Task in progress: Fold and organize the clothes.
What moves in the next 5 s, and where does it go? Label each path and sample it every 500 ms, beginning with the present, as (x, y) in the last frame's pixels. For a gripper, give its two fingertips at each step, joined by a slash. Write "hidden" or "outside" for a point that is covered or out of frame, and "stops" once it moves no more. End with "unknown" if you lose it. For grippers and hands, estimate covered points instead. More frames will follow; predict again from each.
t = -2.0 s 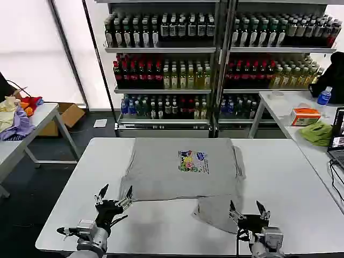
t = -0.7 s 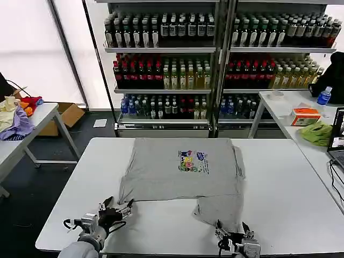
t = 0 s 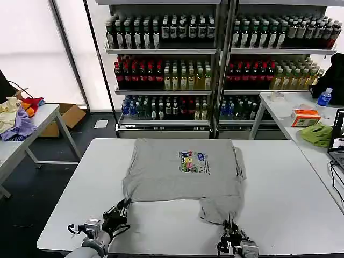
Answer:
gray printed T-shirt: (187, 175) (187, 174) (185, 167) (185, 162) (185, 159) (185, 157) (185, 157) (186, 158) (186, 158) (187, 158) (187, 163)
robot's left gripper: (129, 207)/(130, 207) (130, 203)/(130, 203) (131, 186)/(131, 186) (133, 170)/(133, 170) (135, 162)/(135, 162) (124, 157)/(139, 157) (120, 159)/(136, 159) (121, 169)/(137, 170) (120, 172)/(135, 172) (130, 176)/(130, 176) (134, 178)/(135, 178)
robot's right gripper: (229, 224)/(229, 224) (234, 206)/(234, 206) (239, 179)/(239, 179) (236, 161)/(236, 161) (231, 150)/(231, 150) (217, 145)/(234, 145) (225, 147)/(243, 149) (235, 163)/(253, 165) (233, 170)/(251, 172) (240, 179)/(240, 179) (240, 183)/(240, 183)

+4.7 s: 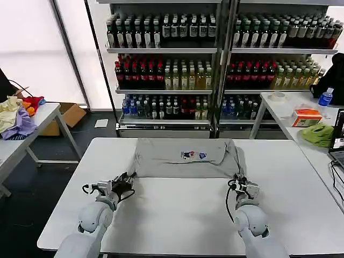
gray printed T-shirt: (187, 159) (188, 165) (189, 172) (189, 181) (190, 198) stops
robot's left gripper: (133, 176)/(133, 176) (135, 180)/(136, 180) (130, 185)/(130, 185) (121, 208)/(121, 208) (120, 232)/(120, 232) (109, 221)/(131, 223) (108, 184)/(128, 187) (120, 161)/(137, 163) (126, 160)/(141, 162) (128, 161)/(143, 163) (136, 165)/(137, 165)
robot's right gripper: (240, 181)/(240, 181) (238, 184)/(238, 184) (243, 185)/(243, 185) (255, 208)/(255, 208) (246, 227)/(269, 228) (252, 213)/(277, 216) (249, 167)/(271, 168) (231, 143)/(248, 141) (222, 142)/(238, 140) (217, 147)/(232, 145) (221, 152)/(225, 152)

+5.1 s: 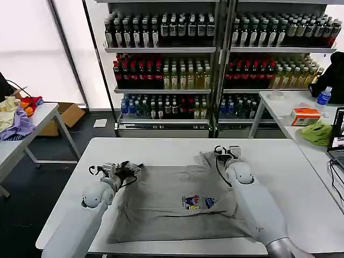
gray printed T-shirt: (188, 200) (188, 200) (187, 200) (187, 200) (186, 201) (186, 206) (186, 211) (186, 214) stops
robot's left gripper: (136, 165)/(137, 165) (137, 170)/(137, 170) (138, 170)/(138, 170) (137, 162)/(137, 162) (132, 163)/(132, 163) (132, 175)/(132, 175) (132, 187)/(132, 187) (132, 198)/(132, 198) (130, 200)/(130, 200) (122, 197)/(139, 202) (117, 193)/(134, 196)
robot's right gripper: (223, 153)/(223, 153) (224, 155)/(224, 155) (225, 155)/(225, 155) (224, 144)/(224, 144) (227, 144)/(227, 144) (235, 161)/(235, 161) (243, 180)/(243, 180) (247, 196)/(247, 196) (249, 199)/(249, 199) (238, 205)/(258, 205) (244, 200)/(265, 201)

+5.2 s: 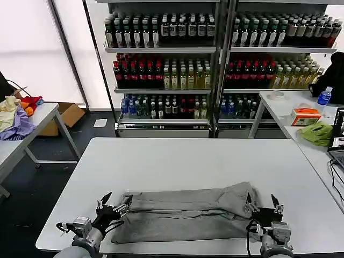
gray printed T-shirt: (188, 214) (188, 214) (188, 214) (187, 214) (168, 212) (143, 209) (125, 207) (134, 207) (143, 208) (147, 208) (149, 208)
robot's left gripper: (115, 193)/(133, 195) (118, 202)/(136, 202) (129, 206)/(129, 206) (131, 208)/(131, 208) (106, 199)/(106, 199) (59, 184)/(59, 184) (80, 187)/(80, 187) (117, 193)/(117, 193) (143, 192)/(143, 192) (164, 195)/(164, 195) (166, 192)/(183, 195)
robot's right gripper: (249, 190)/(272, 191) (257, 174)/(281, 176) (255, 171)/(279, 173) (255, 171)/(279, 173) (252, 169)/(275, 171) (250, 170)/(273, 171) (256, 172)/(280, 174) (258, 177)/(283, 179) (261, 181)/(286, 184) (263, 184)/(289, 187) (262, 185)/(287, 188)

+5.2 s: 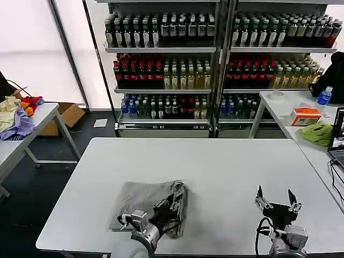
gray printed T-shirt: (150, 208) (150, 208) (150, 208) (150, 208) (150, 208) (151, 208) (138, 206) (94, 197) (78, 192) (111, 192) (148, 195)
robot's left gripper: (171, 194)/(188, 196) (178, 192)/(195, 191) (125, 185)/(142, 184) (114, 193)/(132, 192) (118, 198)/(135, 197) (129, 202)/(130, 202) (124, 199)/(124, 199) (66, 189)/(66, 189) (50, 174)/(50, 174) (126, 177)/(126, 177) (166, 182)/(184, 185)
robot's right gripper: (261, 185)/(285, 188) (258, 182)/(282, 185) (247, 180)/(270, 181) (244, 179)/(267, 180) (243, 181)/(266, 182) (243, 181)/(265, 182) (241, 180)/(264, 180) (238, 178)/(261, 178) (242, 180)/(264, 181) (248, 185)/(270, 187) (247, 188)/(270, 190)

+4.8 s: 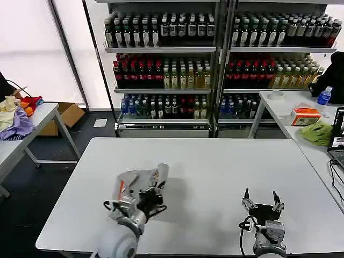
gray printed T-shirt: (140, 193) (157, 196) (159, 196) (159, 196) (161, 196) (169, 194) (177, 192) (196, 187) (206, 184) stops
robot's left gripper: (161, 181)/(163, 181) (177, 176)/(195, 179) (154, 170)/(172, 172) (117, 168)/(136, 169) (104, 175)/(122, 175) (99, 176)/(118, 176) (103, 176)/(122, 175) (107, 178)/(126, 177) (107, 179)/(126, 178) (112, 182)/(131, 181) (114, 184)/(132, 183)
robot's right gripper: (248, 187)/(271, 190) (245, 188)/(268, 190) (222, 185)/(242, 187) (195, 186)/(212, 188) (188, 190)/(190, 191) (187, 193)/(187, 193) (204, 189)/(204, 189) (222, 183)/(222, 183) (225, 180)/(242, 177) (216, 178)/(234, 175) (217, 186)/(235, 184)

